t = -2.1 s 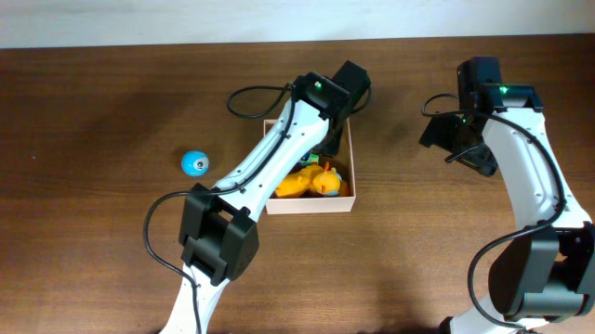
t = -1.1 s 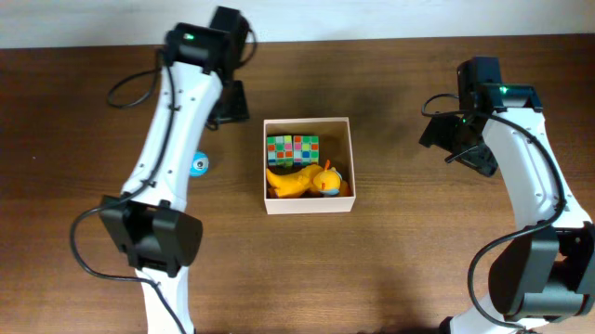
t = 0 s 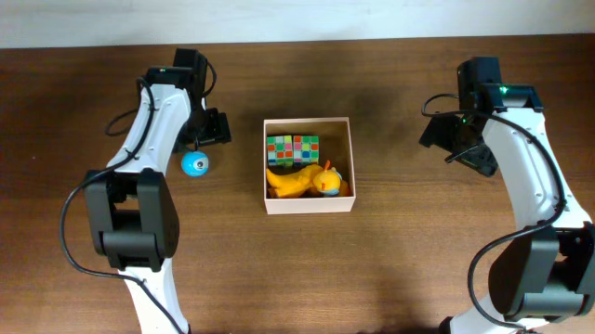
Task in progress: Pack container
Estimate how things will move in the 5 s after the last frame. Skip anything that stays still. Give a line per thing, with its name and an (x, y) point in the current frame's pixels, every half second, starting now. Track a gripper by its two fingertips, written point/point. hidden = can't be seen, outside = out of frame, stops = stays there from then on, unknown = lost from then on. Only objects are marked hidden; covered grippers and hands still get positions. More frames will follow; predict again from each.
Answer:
blue toy ball: (194, 163) (192, 166) (197, 166) (207, 153) (253, 124) (315, 122) (336, 141) (330, 160) stops
robot's left gripper: (188, 149)/(223, 142) (181, 164)/(216, 157) (193, 169)/(210, 166) (198, 168)/(214, 165) (250, 113)/(264, 111) (324, 119)/(338, 125) (328, 131)/(345, 139) (320, 128)/(353, 142) (300, 127)/(336, 139) (180, 107)/(224, 104) (157, 118)/(201, 111)

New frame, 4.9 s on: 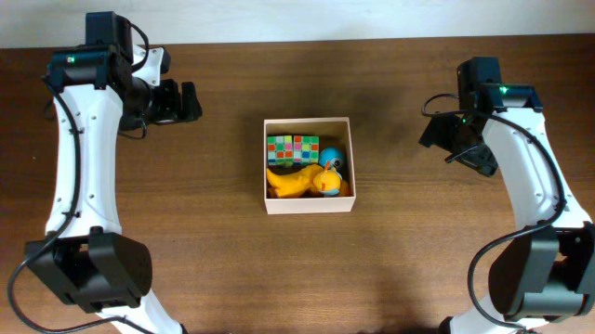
robot's left gripper: (157, 118)/(201, 111) (156, 121)/(200, 114) (145, 56)/(198, 66) (144, 124)/(201, 139) (161, 185)/(212, 197) (162, 201)/(213, 211) (160, 209)/(210, 217) stops
robot's right gripper: (432, 145)/(474, 166) (432, 145)/(474, 166) (432, 145)/(474, 166) (432, 145)/(474, 166) (432, 145)/(474, 166) (432, 145)/(474, 166) (432, 145)/(474, 166) (432, 145)/(474, 166) (432, 145)/(474, 166) (432, 137)/(475, 159) (425, 141)/(477, 149)

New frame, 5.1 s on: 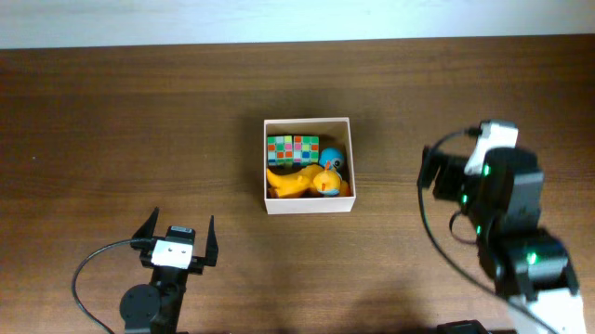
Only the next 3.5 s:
robot's right gripper: (425, 151)/(476, 158) (421, 201)/(469, 204) (414, 209)/(459, 210) (417, 203)/(464, 203) stops

